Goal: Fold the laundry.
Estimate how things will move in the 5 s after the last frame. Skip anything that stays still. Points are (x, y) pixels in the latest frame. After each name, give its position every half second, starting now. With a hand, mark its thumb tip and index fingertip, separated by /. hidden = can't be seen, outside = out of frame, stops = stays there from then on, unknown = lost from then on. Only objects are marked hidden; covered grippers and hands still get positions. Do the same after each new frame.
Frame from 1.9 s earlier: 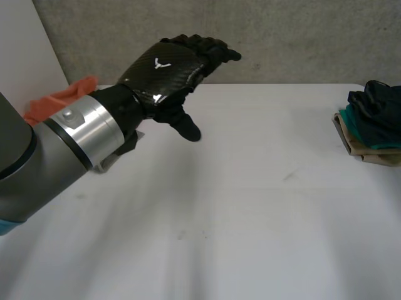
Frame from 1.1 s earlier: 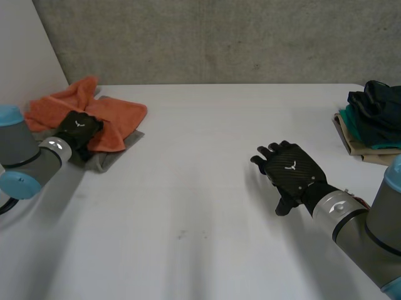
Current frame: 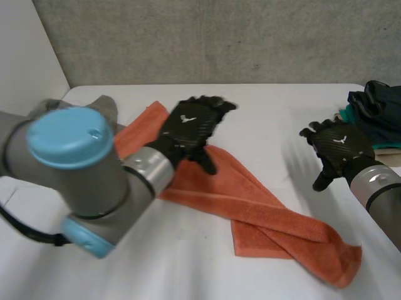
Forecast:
orange towel: (227, 195) (227, 195) (235, 189) (255, 164) (276, 140) (280, 128) (258, 136) (229, 131) (184, 98) (208, 158) (211, 174)
left robot hand: (213, 172)/(235, 107) (108, 186)/(134, 143) (113, 185)/(137, 144) (129, 191)/(150, 152) (144, 197)/(163, 159) (148, 182)/(165, 147) (137, 134)/(150, 107) (126, 94)/(135, 72) (117, 109)/(128, 82) (122, 198)/(137, 168) (115, 227)/(136, 198)
right robot hand: (317, 188)/(301, 133) (318, 240)/(289, 187) (321, 192)/(309, 170) (327, 137)/(320, 116) (332, 82)/(332, 62) (333, 59)/(333, 39) (326, 85)/(318, 63) (319, 103)/(305, 77) (312, 112)/(298, 81) (318, 197)/(300, 166) (334, 213)/(310, 183)

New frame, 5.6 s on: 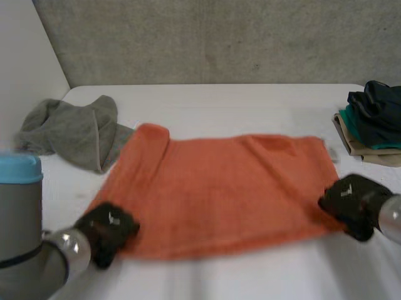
orange towel: (213, 194) (224, 186) (218, 168) (216, 157) (223, 177) (224, 182) (220, 179) (217, 176) (218, 185) (218, 184) (215, 174)
left robot hand: (107, 262)/(136, 234) (117, 209)/(140, 181) (120, 200)/(141, 172) (120, 193)/(140, 164) (114, 191)/(135, 162) (110, 185)/(130, 157) (108, 176)/(125, 151) (106, 167)/(121, 144) (106, 200)/(127, 172) (109, 213)/(133, 183) (114, 206)/(137, 175)
right robot hand: (352, 233)/(322, 204) (343, 213)/(317, 187) (331, 201)/(309, 176) (322, 194)/(303, 165) (331, 202)/(310, 158) (331, 210)/(311, 166) (326, 217)/(309, 183) (321, 225)/(306, 200) (349, 220)/(325, 195) (356, 211)/(330, 185) (342, 203)/(321, 176)

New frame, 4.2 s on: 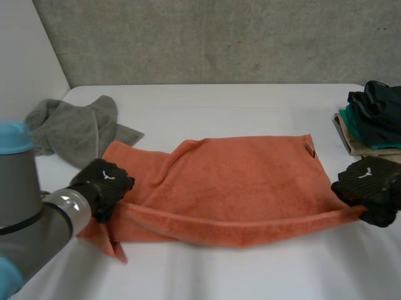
orange towel: (219, 191) (217, 180) (214, 170) (214, 162) (217, 159) (218, 159) (218, 159) (215, 176) (214, 186) (218, 165) (217, 165)
left robot hand: (107, 217)/(131, 187) (111, 210)/(135, 180) (116, 203)/(138, 172) (116, 200)/(135, 167) (111, 202)/(121, 164) (119, 195)/(126, 163) (114, 189)/(120, 163) (92, 209)/(107, 184) (83, 204)/(104, 178) (108, 142)/(118, 120) (107, 141)/(118, 112)
right robot hand: (364, 216)/(335, 190) (350, 208)/(327, 181) (336, 200)/(318, 173) (331, 193)/(317, 166) (339, 186)/(329, 163) (340, 189)/(329, 163) (344, 191)/(331, 164) (360, 210)/(339, 183) (360, 202)/(336, 178) (327, 142)/(313, 112) (326, 158)/(308, 114)

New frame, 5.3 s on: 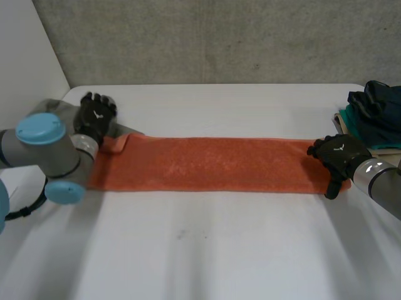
orange towel: (216, 164) (211, 164) (211, 164) (214, 164) (228, 166) (242, 169) (247, 171) (211, 171) (204, 172) (205, 172) (220, 180)
left robot hand: (103, 141)/(115, 111) (93, 141)/(103, 93) (91, 148)/(101, 95) (88, 153)/(98, 97) (87, 155)/(96, 98) (87, 156)/(94, 98) (85, 157)/(91, 98) (78, 153)/(82, 91) (112, 166)/(119, 110) (155, 184)/(167, 136) (148, 182)/(162, 126)
right robot hand: (330, 196)/(309, 152) (347, 203)/(326, 156) outside outside outside outside (364, 181)/(353, 161) (201, 189)/(167, 158) (212, 198)/(186, 164) (266, 208)/(255, 172) (239, 218)/(215, 188)

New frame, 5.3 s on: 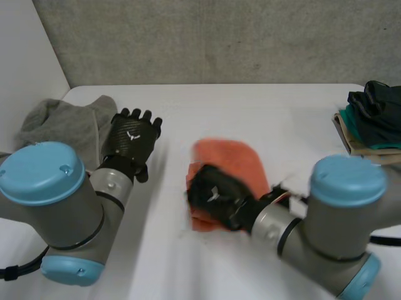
orange towel: (229, 186) (227, 190) (227, 190) (227, 191) (226, 187) (258, 147) (340, 114) (390, 96) (390, 100) stops
left robot hand: (143, 180)/(159, 120) (199, 185)/(212, 125) (203, 193)/(221, 135) (211, 167)/(254, 95) (212, 171)/(258, 99) (206, 163)/(249, 90) (201, 159)/(244, 85) (199, 156)/(241, 82) (199, 155)/(241, 81) (160, 158)/(195, 94) (95, 165)/(117, 117)
right robot hand: (222, 224)/(190, 197) (250, 205)/(227, 156) (264, 199)/(244, 148) (250, 236)/(219, 181) (237, 231)/(215, 180) (268, 150)/(253, 121) outside outside outside outside (288, 201)/(267, 147)

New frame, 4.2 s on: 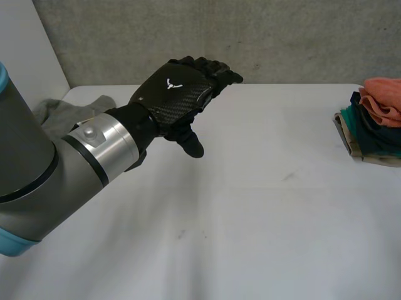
grey towel: (78, 132) (78, 132) (78, 132) (79, 130) (79, 131) (79, 131) (79, 131) (79, 131) (79, 131) (128, 154) (210, 193)
left robot hand: (199, 154)/(241, 80) (134, 161)/(164, 103) (69, 167)/(86, 126) (87, 147)/(97, 122) (95, 153)/(107, 123) (133, 168)/(145, 139) (205, 169)/(213, 147) (149, 168)/(164, 140) (101, 166)/(116, 133) (160, 167)/(175, 120) (249, 171)/(269, 98)
right robot hand: outside outside (288, 201)/(267, 147) (289, 206)/(269, 152) (290, 206)/(269, 151) (294, 204)/(275, 149) (303, 199)/(285, 145) (304, 199)/(287, 145) (302, 203)/(285, 150) (308, 200)/(292, 147) (318, 191)/(303, 138)

